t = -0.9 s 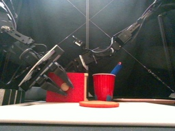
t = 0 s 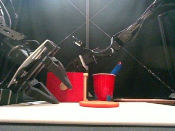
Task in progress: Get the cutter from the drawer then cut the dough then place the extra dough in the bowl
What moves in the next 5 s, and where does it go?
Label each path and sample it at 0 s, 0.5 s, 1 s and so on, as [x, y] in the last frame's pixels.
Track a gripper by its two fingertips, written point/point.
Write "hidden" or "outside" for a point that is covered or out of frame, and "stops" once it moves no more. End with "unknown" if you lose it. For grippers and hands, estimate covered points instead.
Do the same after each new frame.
left gripper: [71, 88]/[59, 103] [67, 55]/[61, 71] [63, 28]/[62, 46] [58, 26]/[59, 40] [52, 24]/[56, 35] [50, 23]/[54, 33] [49, 23]/[54, 33] [49, 23]/[54, 33] [49, 25]/[53, 35] [49, 27]/[53, 36] [48, 28]/[53, 38]
right gripper: [62, 75]/[64, 76] [61, 74]/[63, 75] [61, 73]/[63, 74] [63, 72]/[66, 73] [66, 70]/[69, 71] [67, 72]/[70, 73] [66, 76]/[69, 77] [67, 79]/[70, 79] [68, 80]/[70, 80] [67, 70]/[69, 71] [68, 57]/[70, 58]

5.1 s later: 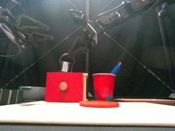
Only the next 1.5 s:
round metal cutter with handle: [66, 65] [89, 59] [129, 74] [132, 84]
left gripper: [48, 28]/[52, 38] [49, 30]/[52, 40] [52, 31]/[54, 40] [54, 30]/[56, 39]
right gripper: [68, 55]/[70, 56] [90, 49]/[92, 50] [123, 62]/[126, 62] [127, 72]/[130, 73]

